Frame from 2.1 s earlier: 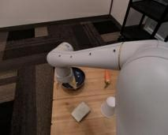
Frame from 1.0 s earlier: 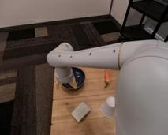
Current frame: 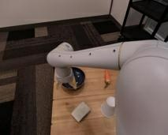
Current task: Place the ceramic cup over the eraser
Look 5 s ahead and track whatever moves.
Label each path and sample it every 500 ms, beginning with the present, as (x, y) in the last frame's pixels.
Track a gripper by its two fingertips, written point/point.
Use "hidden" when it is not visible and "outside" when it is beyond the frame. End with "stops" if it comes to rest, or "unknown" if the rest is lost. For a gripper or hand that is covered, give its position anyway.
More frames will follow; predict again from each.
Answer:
robot's right gripper: (60, 88)/(76, 86) (60, 88)/(76, 86) (60, 88)/(76, 86) (61, 87)/(77, 85) (64, 85)/(80, 85) (72, 84)/(88, 85) (81, 85)/(97, 87) (88, 86)/(105, 88) (94, 89)/(112, 93) (97, 92)/(116, 96) (97, 92)/(115, 96)

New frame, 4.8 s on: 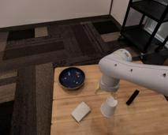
white cup: (109, 107) (109, 107) (109, 107) (109, 107) (109, 107) (109, 107) (109, 107) (108, 107) (110, 105) (114, 99) (120, 91)
robot's right gripper: (97, 92)/(115, 96) (97, 92)/(115, 96) (97, 92)/(115, 96) (98, 92)/(116, 97) (102, 94)/(120, 99) (103, 97)/(121, 102) (102, 98)/(119, 102) (109, 100)/(111, 100) (110, 96)/(112, 96) (117, 89)/(118, 90) (123, 81)/(125, 81)

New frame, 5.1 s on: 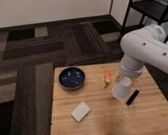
white cup: (122, 89) (133, 84) (139, 86) (139, 90) (139, 93) (136, 95) (135, 97) (132, 98) (132, 99) (131, 98) (130, 98)
robot's right gripper: (125, 80)/(126, 80) (136, 76)/(137, 76) (142, 78)/(143, 79) (142, 83)/(144, 83) (142, 85)/(143, 86) (139, 87)/(140, 87) (137, 89)/(139, 89) (135, 91)/(136, 91) (134, 91)/(135, 91) (130, 91)/(137, 92) (124, 89)/(145, 93)

